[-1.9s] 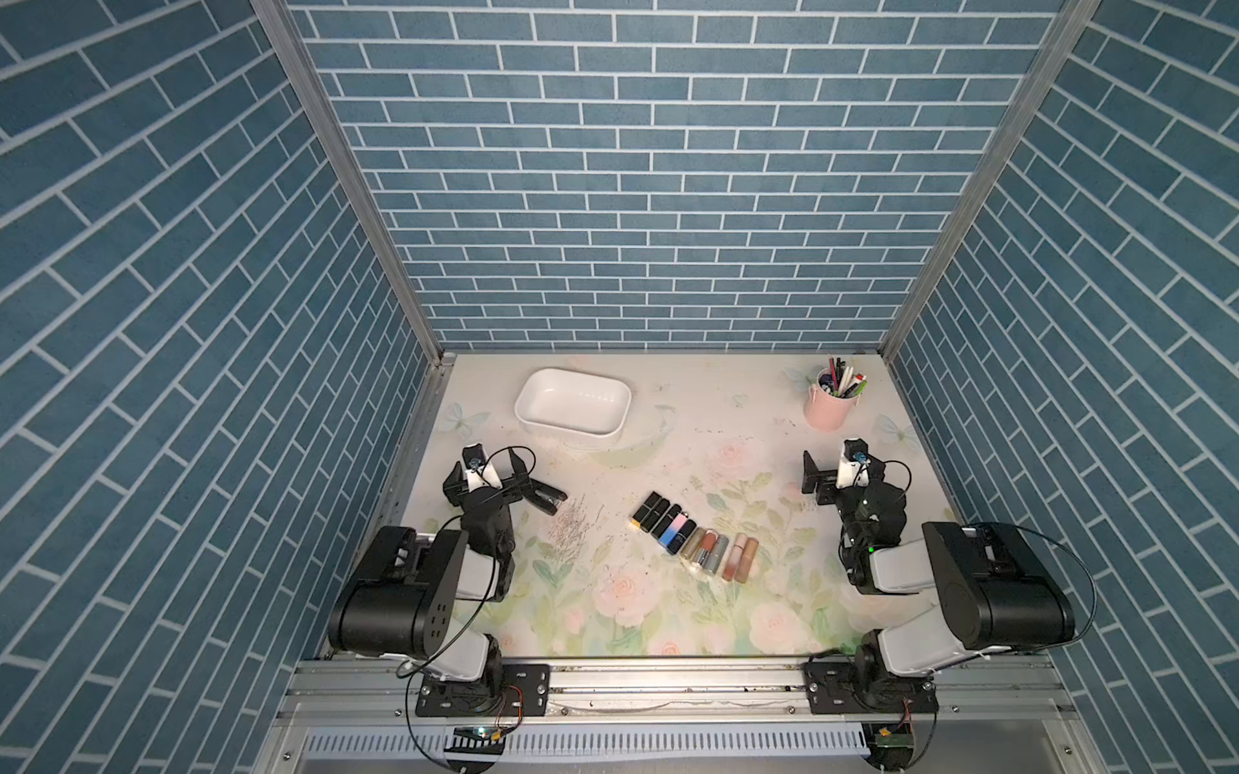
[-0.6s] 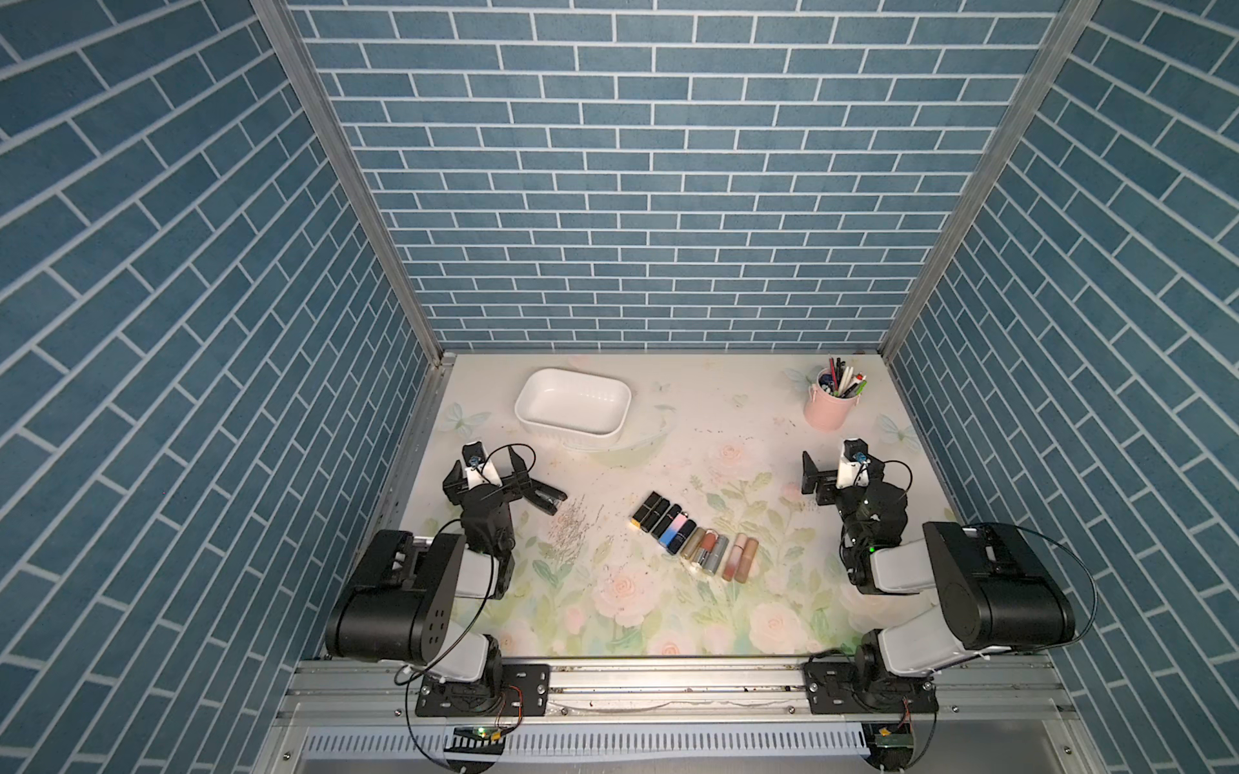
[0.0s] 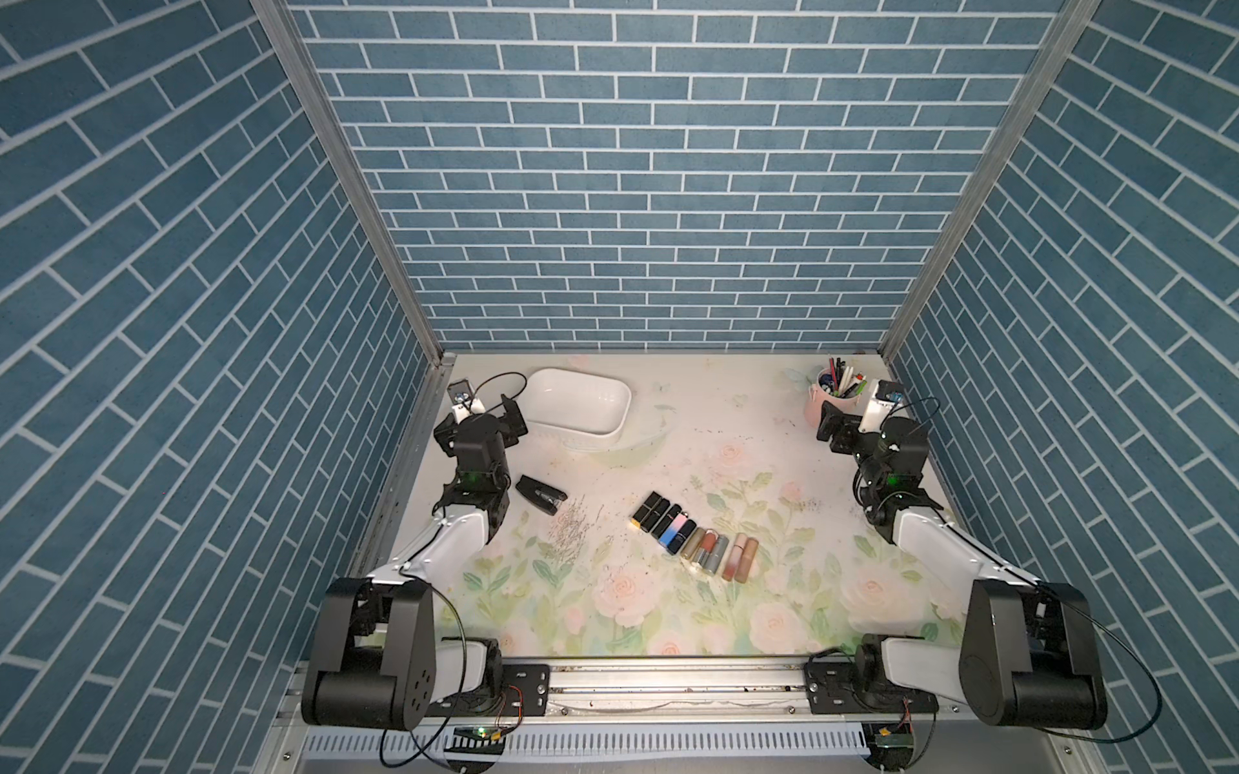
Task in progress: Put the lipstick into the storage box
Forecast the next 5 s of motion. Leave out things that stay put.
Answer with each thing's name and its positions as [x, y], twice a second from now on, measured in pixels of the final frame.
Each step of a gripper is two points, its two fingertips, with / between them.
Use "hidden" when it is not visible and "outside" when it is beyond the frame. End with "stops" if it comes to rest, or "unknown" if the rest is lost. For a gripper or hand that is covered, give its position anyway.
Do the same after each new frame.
white storage box: [573, 402] [573, 402] [573, 402] [573, 402] [573, 402] [573, 402] [573, 402] [589, 408] [627, 422] [652, 437] [654, 439]
robot's left gripper: [454, 415]/[504, 398] [506, 391]/[552, 384] [554, 387]/[598, 389] [593, 401]/[635, 410] [602, 411]/[642, 421] [607, 422]/[646, 431] [616, 423]/[655, 432] [637, 429]/[676, 437] [677, 451]/[718, 459] [705, 461]/[749, 472] [696, 430]/[743, 442]
robot's right gripper: [823, 403]/[868, 410] [754, 398]/[793, 402] [740, 410]/[778, 420] [737, 419]/[775, 430] [734, 434]/[772, 444] [734, 439]/[772, 449] [733, 440]/[770, 450] [735, 442]/[773, 452] [761, 447]/[799, 459] [770, 456]/[809, 469] [756, 494]/[793, 504]

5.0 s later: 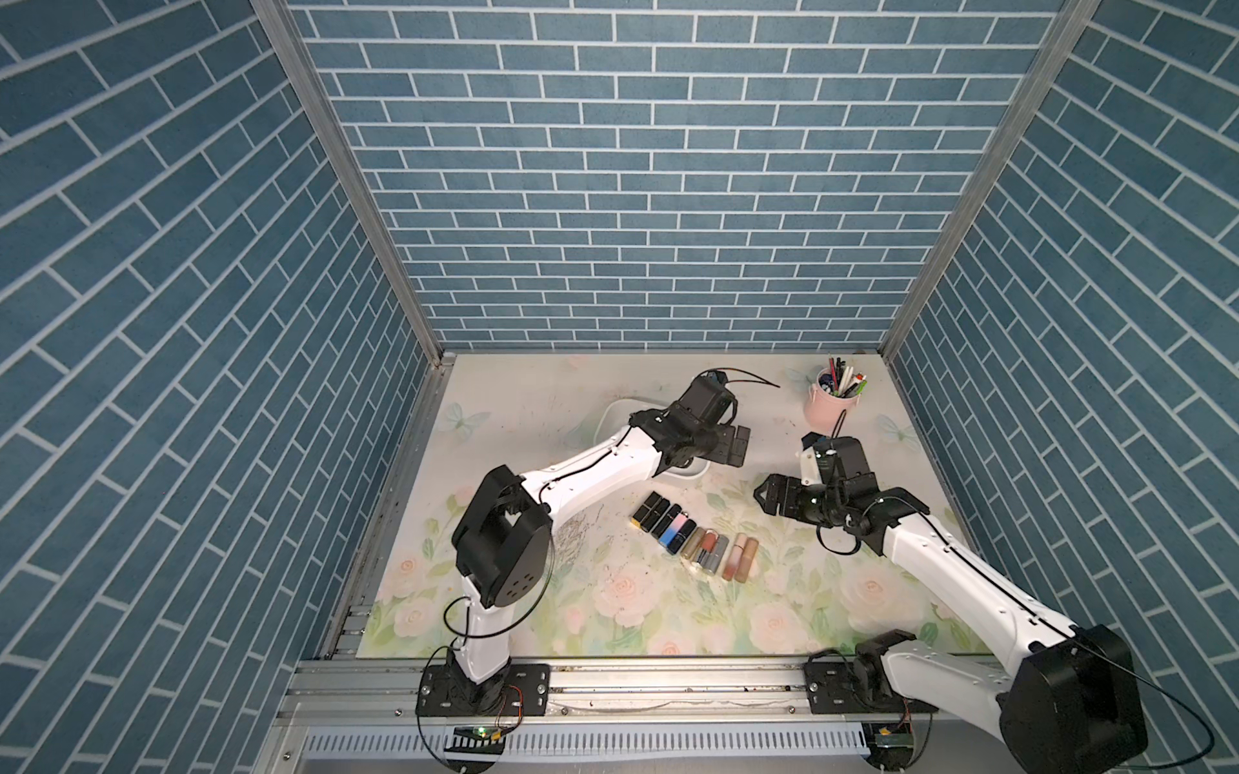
tan lipstick: [745, 559] [745, 559] [745, 559] hidden hidden [747, 466] [716, 441] [702, 430] [697, 433] [681, 430] [658, 420]
robot's left gripper: [697, 430]/[743, 442] [663, 440]/[709, 454] [652, 445]/[697, 458] [643, 444]/[689, 457] [640, 449]/[684, 458] [646, 419]/[680, 422] [667, 393]/[689, 401] [691, 411]/[707, 419] [700, 413]/[707, 417] [700, 420]/[706, 423] [678, 399]/[687, 401]
robot's right gripper: [756, 494]/[793, 503] [748, 541]/[775, 547] [739, 561]/[764, 564] [739, 568]/[757, 569] [741, 566]/[751, 567] [742, 490]/[751, 491] [704, 449]/[709, 447] [696, 439]/[700, 436] [689, 444]/[693, 441] [687, 438]/[701, 427] [729, 418]/[755, 414]

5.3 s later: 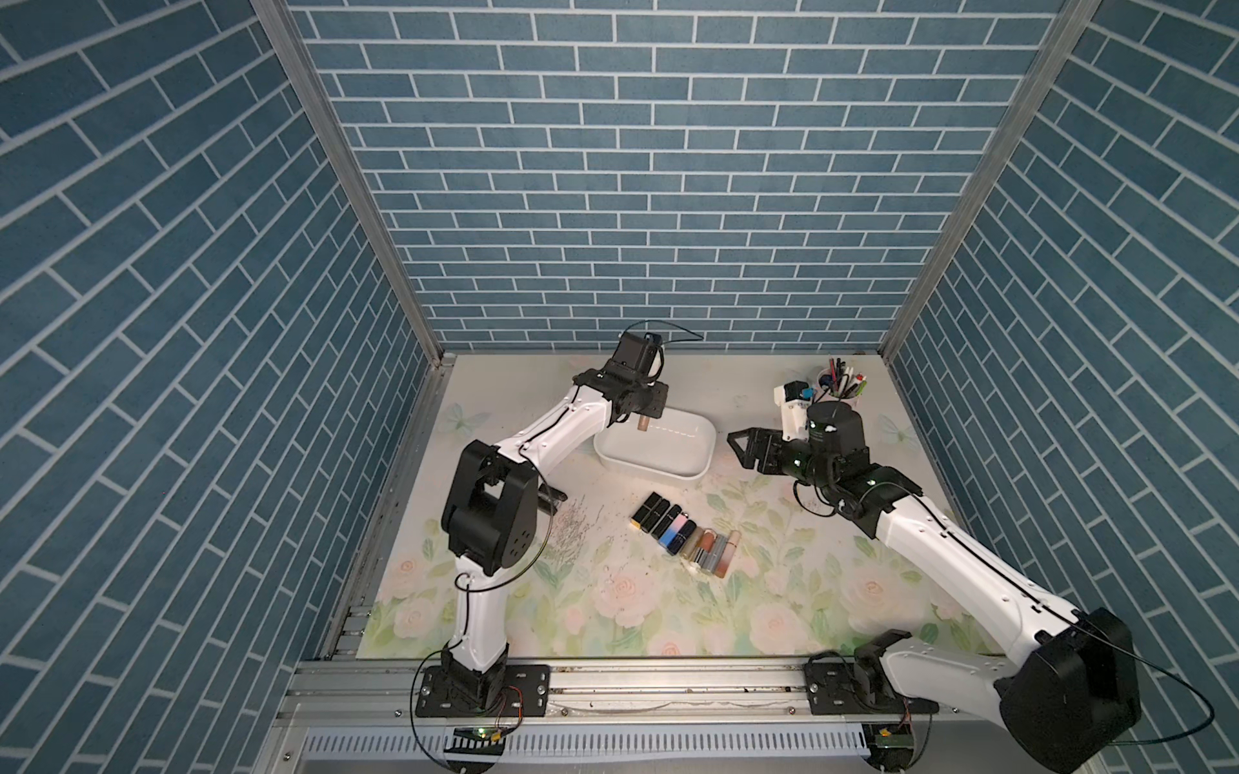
tan lipstick: [645, 414] [629, 424] [621, 432] stops
pink lipstick: [728, 553] [728, 553] [728, 553] [728, 553] [728, 553] [728, 553] [728, 553] hidden [679, 426] [672, 412] [666, 416]
robot's left gripper: [647, 394]/[657, 396] [621, 416]/[630, 419] [620, 414]/[632, 418] [612, 413]/[639, 421] [600, 388]/[638, 393] [595, 402]/[634, 407] [595, 416]/[640, 420] [597, 415]/[630, 412] [623, 405]/[643, 411] [650, 407]/[664, 416] [663, 403]/[673, 411]
robot's right gripper: [729, 437]/[760, 440] [705, 467]/[736, 468] [721, 489]/[755, 493] [721, 541]/[747, 544] [721, 555]/[744, 557] [720, 563]/[740, 564] [724, 564]/[734, 564] [730, 496]/[739, 498] [676, 438]/[681, 436] [669, 424]/[671, 420] [663, 429]/[665, 425]

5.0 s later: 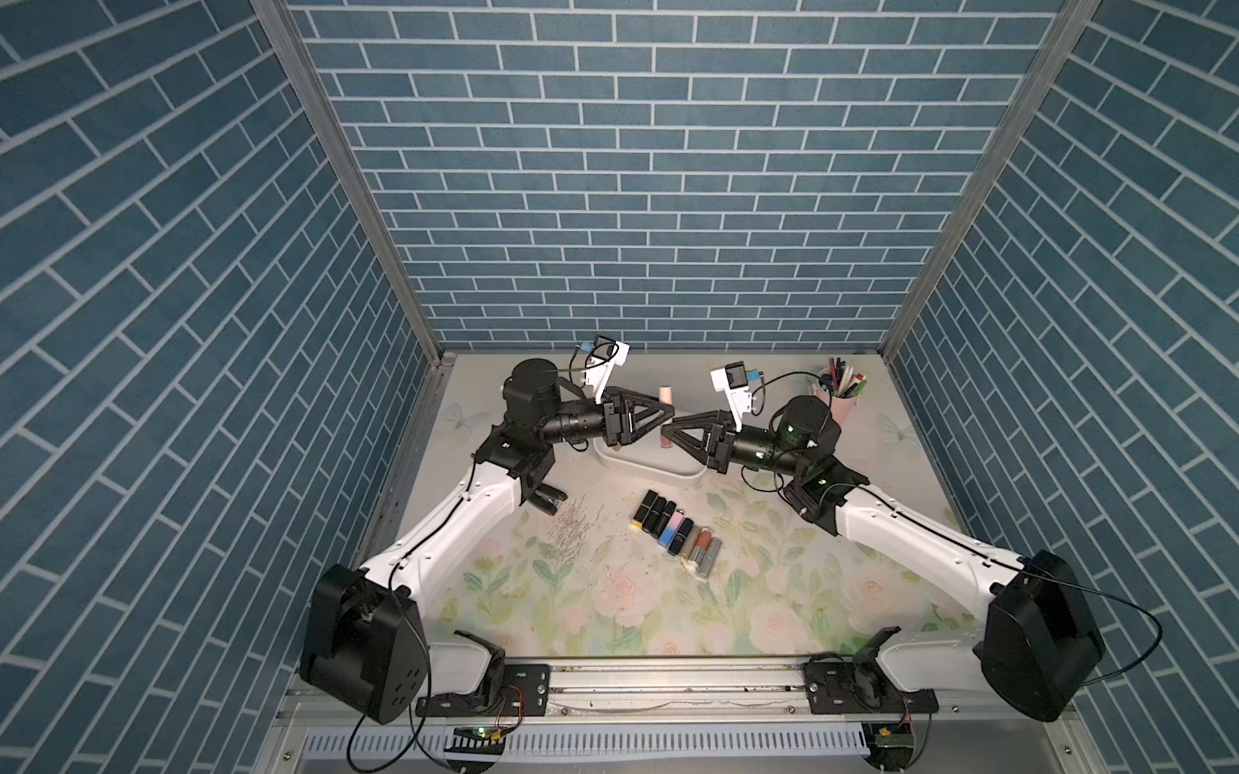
pink lipstick: [666, 416] [666, 417] [666, 418] [655, 409] [645, 413] [639, 430] [636, 438] stops
robot's left gripper: [663, 403]/[673, 411] [670, 408]/[673, 411] [670, 413]/[673, 416] [659, 396]/[666, 397] [652, 401]/[660, 404] [641, 421]/[649, 424] [639, 431]/[647, 434] [637, 431]/[647, 435] [634, 429]/[652, 436] [630, 396]/[657, 403] [623, 416]/[651, 423]
robot's right gripper: [663, 429]/[665, 425] [663, 429]/[665, 426] [664, 431]/[670, 420] [696, 428]/[712, 421] [714, 478]/[746, 481] [715, 499]/[749, 501] [710, 509]/[744, 510] [706, 513]/[741, 514] [707, 536]/[736, 537] [705, 552]/[728, 552] [704, 560]/[725, 559]

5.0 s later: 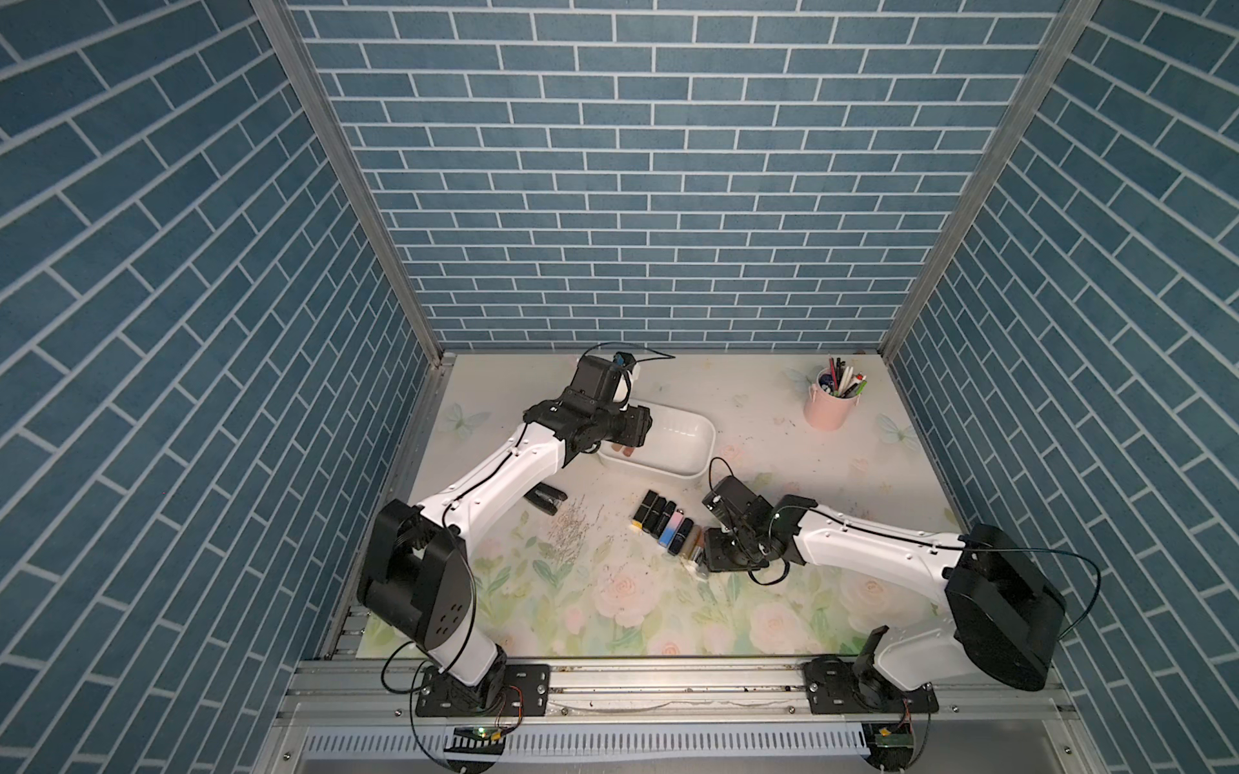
silver lipstick: [710, 555] [710, 555] [710, 555] hidden hidden hidden [685, 434] [674, 418] stops
robot's left gripper: [623, 416]/[651, 423] [621, 417]/[650, 423] [621, 419]/[649, 426] [620, 420]/[649, 427] [622, 424]/[651, 431] [614, 420]/[647, 421] [630, 398]/[653, 403] [648, 395]/[662, 407] [676, 408]/[685, 417] [680, 410]/[684, 414] [678, 396]/[684, 399]
robot's right gripper: [704, 560]/[725, 559] [703, 565]/[724, 564] [701, 565]/[722, 564] [703, 566]/[724, 565] [710, 568]/[720, 567] [716, 518]/[727, 518] [677, 436]/[683, 434] [668, 426]/[671, 423] [667, 432]/[669, 428] [667, 432]/[669, 428] [682, 432]/[695, 419]

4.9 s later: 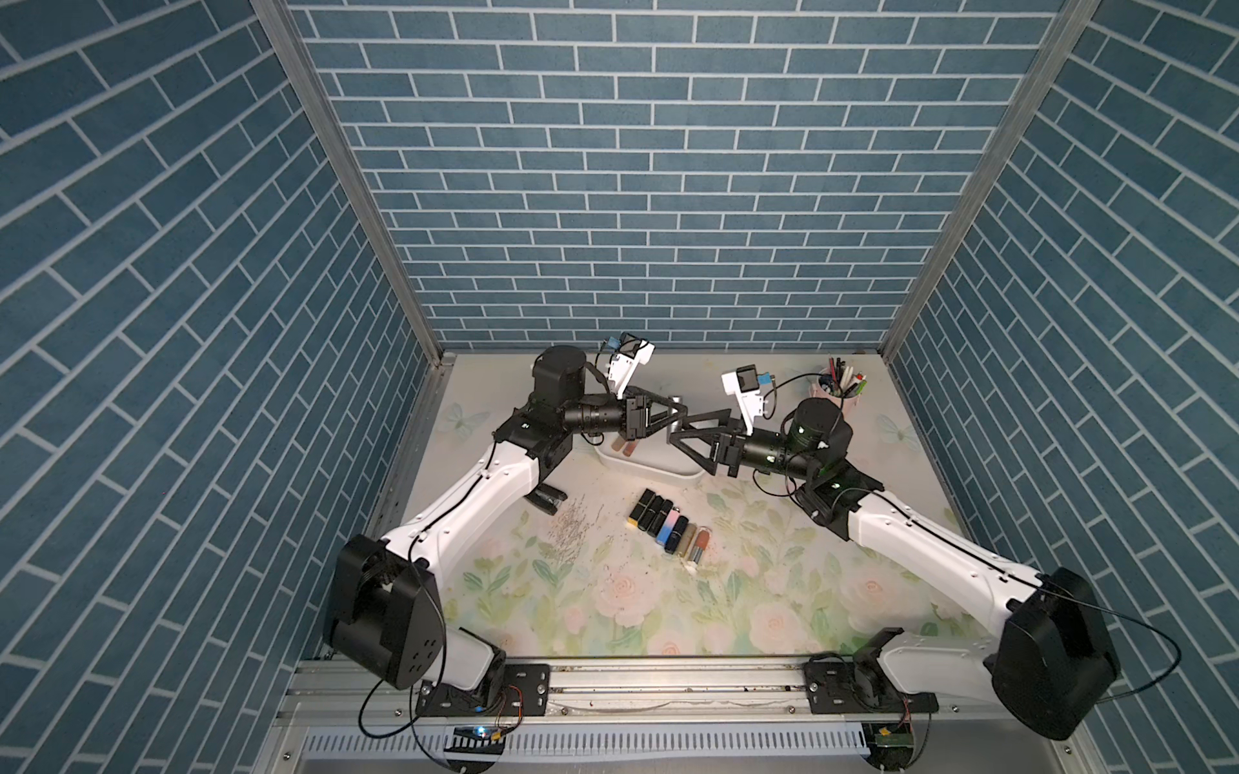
silver lipstick: [674, 420] [652, 418] [654, 428] [647, 437] stops
robot's left gripper: [680, 407]/[685, 410] [653, 404]/[663, 406] [656, 414]/[666, 418] [651, 428]/[660, 432] [648, 426]/[659, 431] [646, 426]/[661, 433] [640, 383]/[665, 390] [626, 403]/[652, 408] [616, 408]/[644, 413] [617, 425]/[645, 429] [615, 431]/[645, 432]
robot's right gripper: [673, 435]/[681, 421] [709, 455]/[737, 455] [699, 497]/[730, 496] [702, 502]/[733, 501] [702, 512]/[734, 510] [703, 522]/[736, 521] [696, 548]/[723, 545] [690, 548]/[716, 546] [690, 552]/[714, 549] [695, 560]/[714, 557] [702, 560]/[713, 558]

